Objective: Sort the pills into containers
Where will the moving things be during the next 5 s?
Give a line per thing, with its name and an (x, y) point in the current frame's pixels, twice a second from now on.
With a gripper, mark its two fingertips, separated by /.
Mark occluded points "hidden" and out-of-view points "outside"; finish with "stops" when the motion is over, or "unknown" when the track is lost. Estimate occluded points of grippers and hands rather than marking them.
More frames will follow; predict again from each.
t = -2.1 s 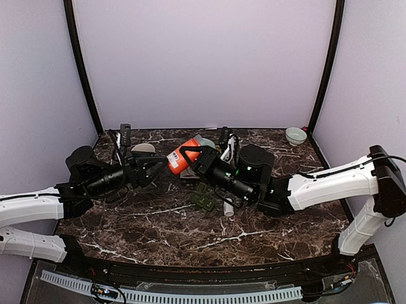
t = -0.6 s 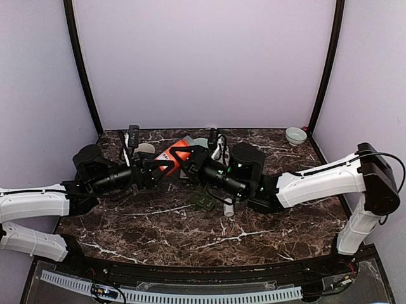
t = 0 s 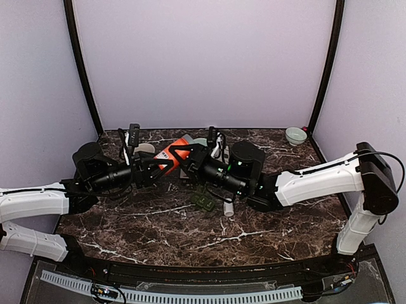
orange pill bottle: (171, 156) (171, 156) (170, 156) (180, 161) (189, 166) (195, 175) (196, 180) stops
grey bottle cap: (188, 141) (188, 141) (186, 141) (198, 151) (209, 161) (216, 174) (218, 180) (217, 184) stops
robot's left gripper: (167, 157)/(172, 162) (166, 157)/(171, 163) (164, 156)/(170, 162) (165, 154)/(171, 159) (181, 162)/(184, 169) (189, 174)/(188, 180) (191, 179)/(188, 184) (191, 183)/(187, 187) (191, 183)/(187, 187) (192, 180)/(187, 183) (192, 182)/(185, 182)
robot's right gripper: (171, 149)/(175, 158) (169, 150)/(175, 159) (171, 150)/(179, 160) (190, 150)/(200, 158) (231, 142)/(242, 147) (232, 178)/(242, 179) (223, 184)/(230, 186) (216, 187)/(222, 189) (213, 186)/(217, 188) (214, 186)/(218, 184) (211, 195)/(219, 182)

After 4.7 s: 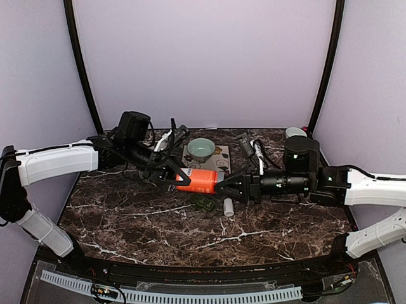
orange pill bottle: (197, 181) (194, 183) (194, 182) (195, 181) (195, 180) (193, 177) (192, 175) (191, 174) (191, 174) (193, 174) (197, 170)
grey bottle cap: (219, 182) (216, 188) (214, 191) (217, 188) (217, 186) (216, 181) (214, 178) (213, 177) (213, 177) (215, 177) (220, 173)
robot's left gripper: (193, 180)/(188, 182) (192, 183)/(185, 182) (192, 181)/(185, 180) (192, 181)/(184, 180) (192, 178)/(185, 180) (189, 171)/(184, 177) (187, 170)/(183, 178) (187, 170)/(183, 178) (187, 170)/(182, 178) (190, 171)/(184, 177) (194, 169)/(187, 170)
robot's right gripper: (215, 188)/(220, 182) (210, 197)/(219, 183) (209, 199)/(220, 183) (211, 199)/(229, 175) (221, 197)/(240, 175) (233, 163)/(244, 164) (215, 168)/(222, 177) (212, 169)/(217, 179) (209, 171)/(213, 179) (212, 175)/(216, 177) (215, 177)/(223, 167)

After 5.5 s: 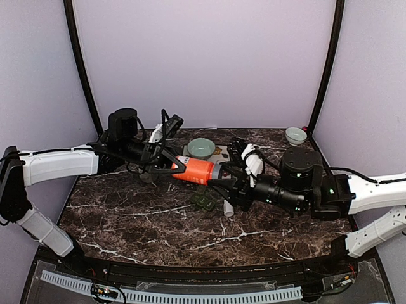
orange pill bottle: (193, 170) (193, 170) (193, 169) (194, 169) (194, 168) (195, 167) (195, 165) stops
robot's left gripper: (191, 170)/(183, 170) (191, 170)/(183, 170) (191, 170)/(182, 171) (191, 168)/(182, 170) (193, 167)/(184, 169) (193, 166)/(185, 169) (194, 165)/(186, 168) (193, 163)/(185, 165) (194, 161)/(185, 161) (194, 164)/(186, 163) (194, 164)/(187, 163)
robot's right gripper: (210, 180)/(220, 166) (209, 181)/(221, 165) (212, 186)/(227, 166) (226, 177)/(243, 162) (228, 158)/(236, 164) (220, 160)/(225, 170) (216, 167)/(220, 174) (215, 168)/(220, 168) (214, 171)/(223, 159) (213, 177)/(224, 161) (213, 176)/(225, 160)

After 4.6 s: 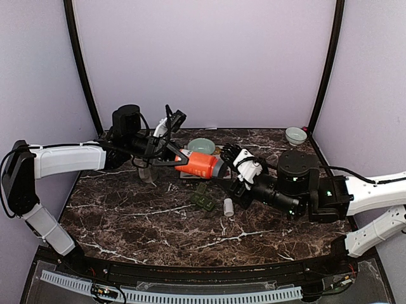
orange pill bottle: (197, 163) (197, 163) (197, 163) (198, 163) (198, 164) (198, 166) (197, 168) (195, 168) (193, 168) (186, 167) (183, 171)
grey bottle cap: (219, 169) (219, 169) (222, 169) (224, 169) (226, 170) (229, 171) (232, 172) (235, 172) (237, 172) stops
robot's left gripper: (194, 164)/(186, 163) (194, 164)/(187, 163) (194, 165)/(187, 164) (194, 165)/(187, 164) (195, 163)/(187, 163) (194, 166)/(184, 166) (194, 167)/(185, 168) (193, 168)/(185, 169) (189, 168)/(182, 170) (181, 168)/(175, 170) (178, 173)/(173, 174)
robot's right gripper: (213, 176)/(225, 161) (214, 176)/(225, 161) (216, 177)/(227, 161) (219, 176)/(230, 161) (221, 175)/(232, 160) (226, 178)/(238, 163) (227, 177)/(239, 163) (230, 178)/(242, 164) (231, 177)/(244, 163) stops

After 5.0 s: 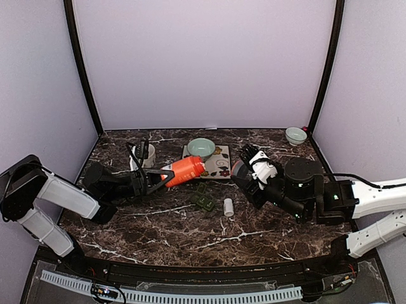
orange pill bottle: (183, 171) (182, 183) (181, 190) (183, 193) (183, 191) (181, 191) (181, 193) stops
robot's left gripper: (178, 173)/(173, 174) (177, 185)/(175, 186) (176, 193)/(176, 193) (177, 195)/(178, 196) (176, 193)/(178, 193) (175, 194)/(176, 193) (174, 195)/(176, 194) stops

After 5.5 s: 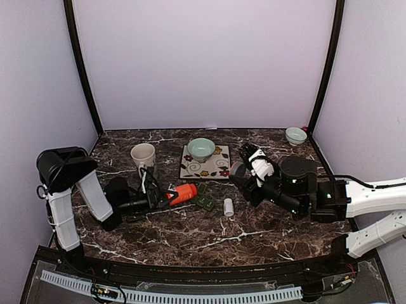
orange pill bottle: (181, 194) (181, 195) (182, 196) (182, 195) (183, 197) (183, 197) (184, 194) (188, 182) (190, 168) (188, 165) (187, 165)
grey bottle cap: (237, 170) (237, 170) (237, 170) (236, 172) (236, 172) (236, 172) (234, 172) (230, 166) (228, 157) (224, 156) (220, 159)
robot's left gripper: (174, 196)/(177, 194) (175, 198)/(178, 196) (175, 198)/(180, 197) (174, 197)/(179, 196) (176, 199)/(182, 199) (176, 198)/(181, 198) (176, 196)/(180, 195) (183, 182)/(183, 182) (187, 172)/(183, 172) (184, 165)/(176, 165) (182, 168)/(171, 168)
robot's right gripper: (231, 176)/(243, 164) (231, 175)/(243, 164) (231, 176)/(243, 165) (230, 177)/(242, 166) (230, 177)/(242, 166) (229, 176)/(241, 166) (229, 177)/(241, 166) (224, 172)/(235, 161) (222, 162)/(233, 151) (221, 161)/(231, 149) (212, 174)/(219, 161)

